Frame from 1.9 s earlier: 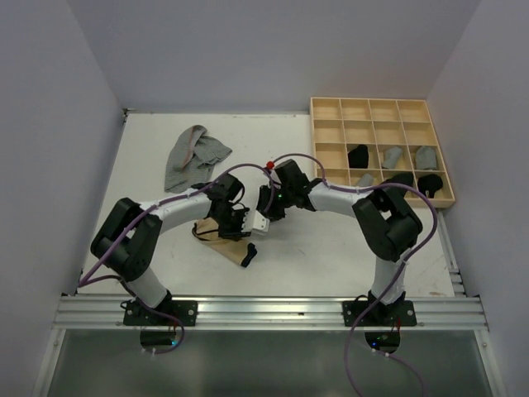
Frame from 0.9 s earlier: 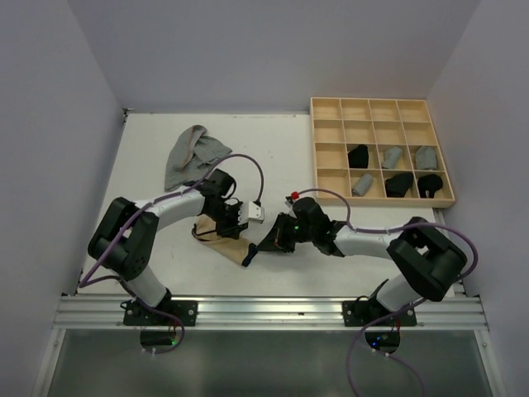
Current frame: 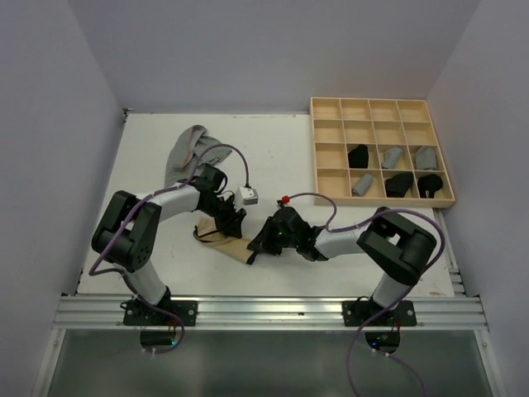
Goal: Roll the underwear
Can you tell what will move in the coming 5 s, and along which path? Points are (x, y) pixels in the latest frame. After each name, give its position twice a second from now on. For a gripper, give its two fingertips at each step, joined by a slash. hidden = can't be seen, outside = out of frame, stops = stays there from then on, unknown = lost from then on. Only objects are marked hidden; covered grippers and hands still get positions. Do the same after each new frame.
beige underwear with dark trim: (225, 241) (223, 242) (223, 242) (222, 242) (218, 242) (224, 248) (227, 251) (231, 247) (236, 244) stops
robot's left gripper: (240, 229)/(241, 236) (221, 212)/(224, 222) (208, 234)/(210, 242) (206, 237)/(206, 237) (207, 226)/(207, 227) (201, 214)/(204, 222) (186, 232)/(188, 237) (194, 237)/(196, 240) (216, 193)/(218, 196) (198, 208)/(200, 211) (209, 234)/(211, 236)
robot's right gripper: (248, 246)/(248, 246) (245, 247)/(245, 248) (244, 248)/(244, 248) (242, 249)/(243, 249) (240, 249)/(241, 250) (242, 255)/(247, 256) (241, 230)/(244, 230) (259, 247)/(259, 247) (262, 252)/(264, 252) (263, 248)/(263, 248) (269, 268)/(269, 268)

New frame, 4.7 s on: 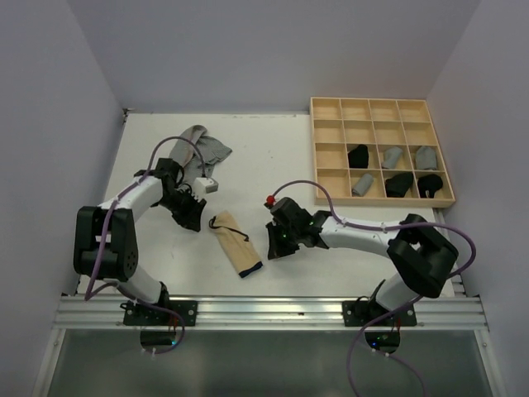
beige underwear with dark trim: (236, 244) (236, 240) (236, 237) (234, 238) (233, 240) (235, 245) (236, 247) (237, 247) (236, 239) (237, 235) (239, 234)
robot's left gripper: (198, 227)/(200, 229) (219, 224)/(221, 226) (217, 205)/(220, 207) (233, 225)/(234, 226) (236, 225)/(237, 225) (240, 212)/(241, 212) (244, 210)/(246, 210) (209, 159)/(217, 171) (209, 227)/(211, 244) (224, 257)/(221, 271) (229, 259)/(229, 260)
robot's right gripper: (269, 257)/(269, 257) (255, 265)/(255, 265) (261, 255)/(261, 255) (238, 256)/(238, 256) (228, 260)/(228, 260) (235, 269)/(235, 269) (236, 271)/(236, 271) (240, 249)/(242, 248) (231, 253)/(233, 253) (234, 245)/(234, 245) (237, 245)/(238, 245)

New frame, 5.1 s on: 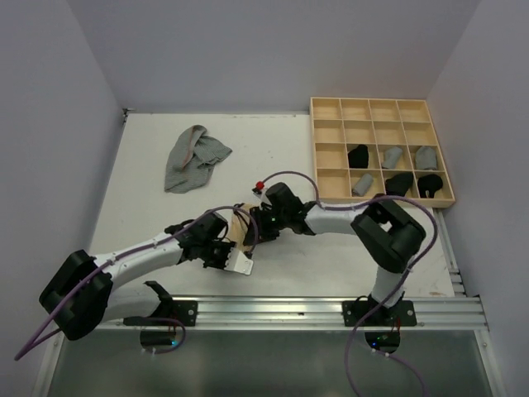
robot's left gripper: (230, 262)/(230, 262) (240, 265)/(240, 265) (244, 259)/(244, 259) (245, 260)/(245, 260) (244, 261)/(244, 261) (243, 261)/(243, 262) (225, 219)/(225, 226) (197, 221)/(200, 237) (224, 244)/(221, 260) (230, 246)/(226, 260) (229, 252)/(229, 253)
robot's right gripper: (244, 242)/(249, 242) (276, 228)/(296, 218) (282, 255)/(293, 243) (252, 269)/(259, 250) (248, 273)/(252, 254) (246, 263)/(246, 262) (245, 268)/(245, 268) (239, 260)/(240, 260) (235, 259)/(235, 259) (234, 256)/(234, 256) (234, 254)/(235, 255)

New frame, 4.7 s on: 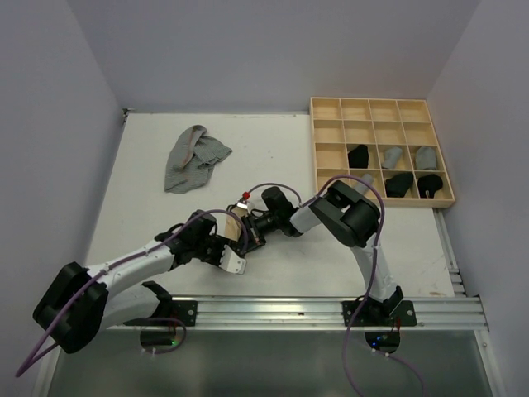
beige underwear with dark trim: (236, 232) (238, 229) (246, 229) (248, 232) (244, 241) (242, 242) (241, 241) (236, 240) (231, 241) (230, 240) (232, 235)
robot's left gripper: (230, 246)/(227, 256) (231, 253)/(231, 254) (240, 251)/(240, 252) (242, 255)/(242, 256) (235, 265)/(234, 266) (234, 265)/(234, 266) (233, 265)/(232, 266) (217, 205)/(216, 213) (197, 216)/(197, 231) (216, 240)/(213, 256) (224, 252)/(223, 257)
robot's right gripper: (234, 256)/(234, 256) (236, 248)/(240, 248) (272, 222)/(282, 218) (291, 243)/(299, 235) (256, 265)/(261, 252) (244, 265)/(246, 251) (239, 265)/(240, 263) (235, 266)/(235, 265) (232, 261)/(233, 260) (227, 260)/(228, 260) (227, 259)/(227, 259)

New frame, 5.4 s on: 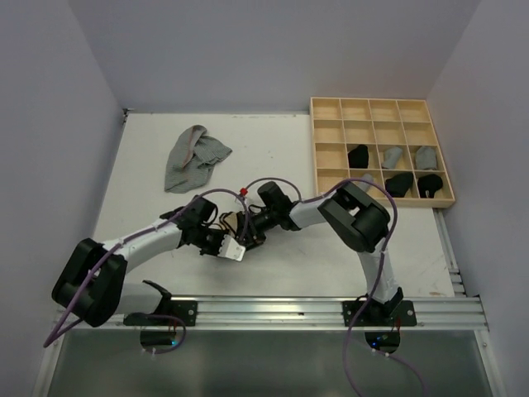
beige underwear with dark trim: (234, 232) (235, 232) (229, 231) (226, 230) stops
robot's left gripper: (227, 251)/(227, 251) (228, 245)/(228, 245) (228, 243)/(228, 243) (228, 243)/(227, 244) (224, 231)/(222, 236) (193, 215)/(195, 228) (214, 231)/(212, 247) (221, 235)/(220, 238) (223, 236)/(222, 237) (225, 231)/(224, 232) (227, 232)/(227, 232)
robot's right gripper: (232, 251)/(237, 252) (248, 227)/(255, 224) (234, 252)/(241, 237) (227, 251)/(231, 235) (228, 246)/(228, 244) (222, 242)/(222, 242) (222, 242)/(223, 241) (223, 240)/(224, 240) (240, 225)/(246, 227) (264, 215)/(272, 211) (240, 242)/(246, 227)

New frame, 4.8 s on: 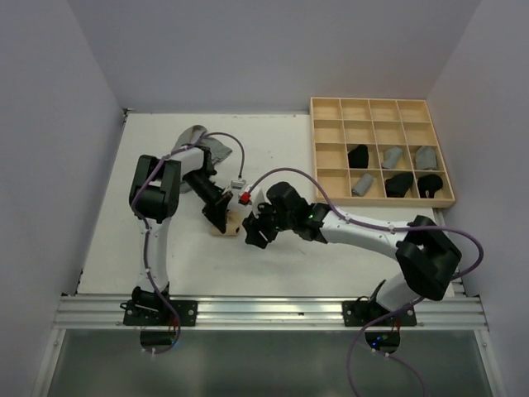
robot's left gripper: (226, 231)/(226, 231) (228, 234)/(228, 235) (227, 233)/(227, 235) (187, 193)/(190, 202) (200, 229)/(200, 246) (212, 232)/(209, 245) (217, 234)/(213, 242) (220, 229)/(216, 239) (221, 231)/(216, 241) (221, 222)/(217, 232) (223, 225)/(218, 235)
robot's right gripper: (246, 240)/(253, 227) (232, 244)/(236, 228) (232, 235)/(232, 234) stops

